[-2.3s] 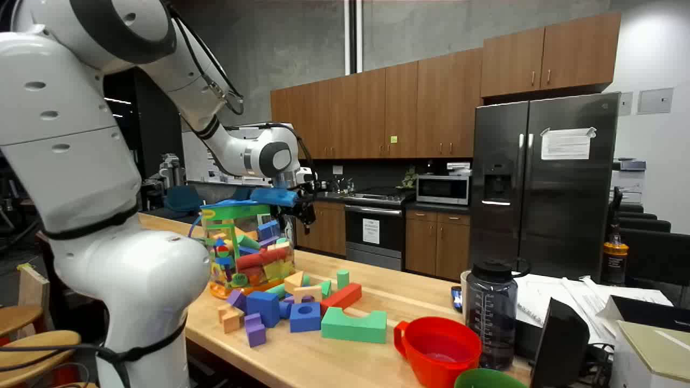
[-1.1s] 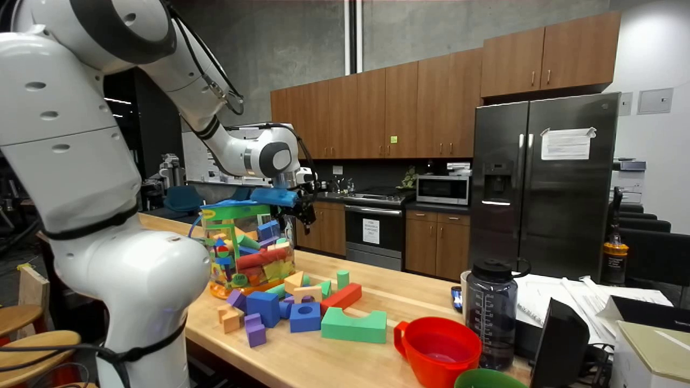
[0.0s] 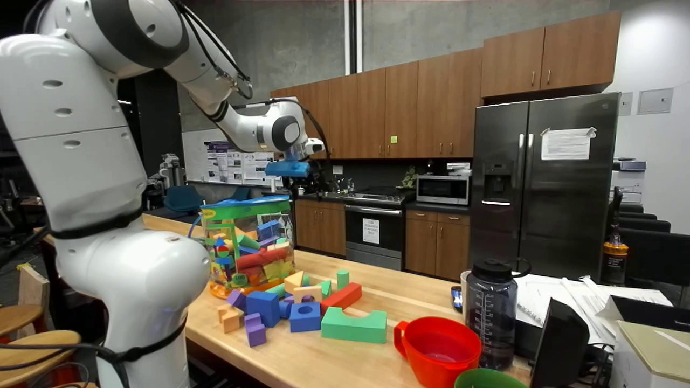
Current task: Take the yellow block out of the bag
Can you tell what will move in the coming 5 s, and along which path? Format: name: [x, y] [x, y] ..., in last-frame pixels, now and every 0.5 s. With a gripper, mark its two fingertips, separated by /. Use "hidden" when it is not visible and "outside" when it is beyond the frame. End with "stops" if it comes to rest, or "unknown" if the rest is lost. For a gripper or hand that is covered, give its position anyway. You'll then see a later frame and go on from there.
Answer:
gripper: [319, 202]/[297, 200] [335, 155]/[313, 157] [334, 159]/[313, 161] [327, 158]/[305, 158] [313, 159]/[291, 155] [290, 185]/[269, 175] [288, 190]/[268, 180] [297, 188]/[273, 184] [277, 183]/[252, 180] [268, 197]/[243, 194] [274, 215]/[249, 216]

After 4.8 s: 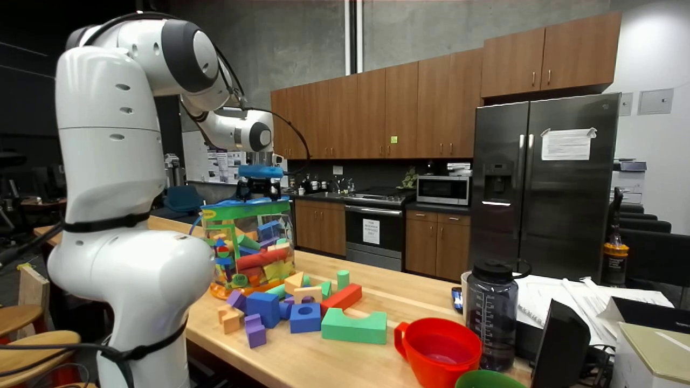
gripper: [271, 210]/[246, 210] [275, 214]/[250, 216] [268, 217]/[243, 219] [252, 220]/[228, 221] [244, 227]/[219, 226] [247, 223]/[223, 223] [248, 227]/[224, 227] [246, 231]/[222, 231] [244, 232]/[220, 231] [255, 228]/[231, 229] [255, 228]/[231, 228]

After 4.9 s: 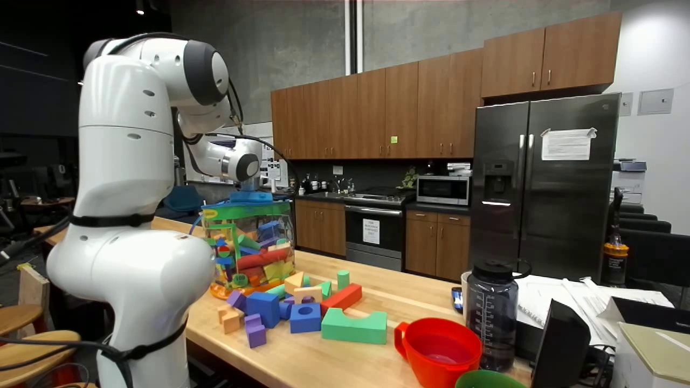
yellow-orange triangular block: [246, 237] [246, 237] [246, 237] [246, 237] [246, 237] [249, 235] [253, 227] [256, 210] [265, 192] [292, 188] [310, 189]
gripper: [256, 227]/[232, 228] [251, 229]/[227, 229] [245, 231]/[220, 229] [247, 233]/[222, 232] [243, 235]/[227, 234] [240, 234]/[232, 234] [246, 231]/[238, 230] [261, 207]/[253, 206] [269, 188]/[261, 187] [294, 184]/[287, 184] [315, 186]/[308, 185]

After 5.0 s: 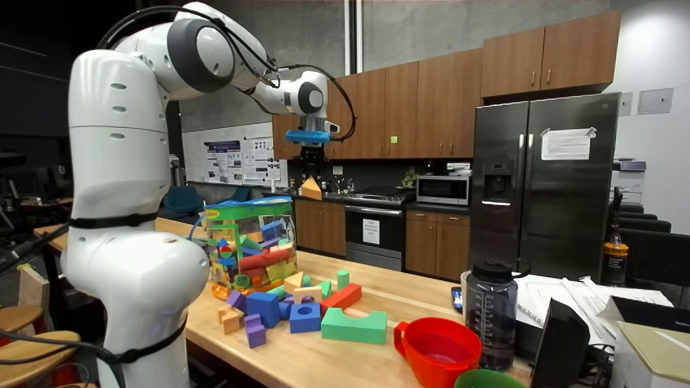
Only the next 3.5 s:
yellow-orange triangular block: [310, 189] [324, 211] [319, 237] [306, 253] [294, 262] [293, 267] [295, 274] [295, 274]
gripper: [315, 186]/[308, 185] [331, 206]/[323, 205] [325, 232]/[318, 232] [313, 250]/[306, 249] [299, 258]/[291, 257] [301, 260]/[289, 259] [311, 254]/[288, 250] [318, 221]/[295, 217]

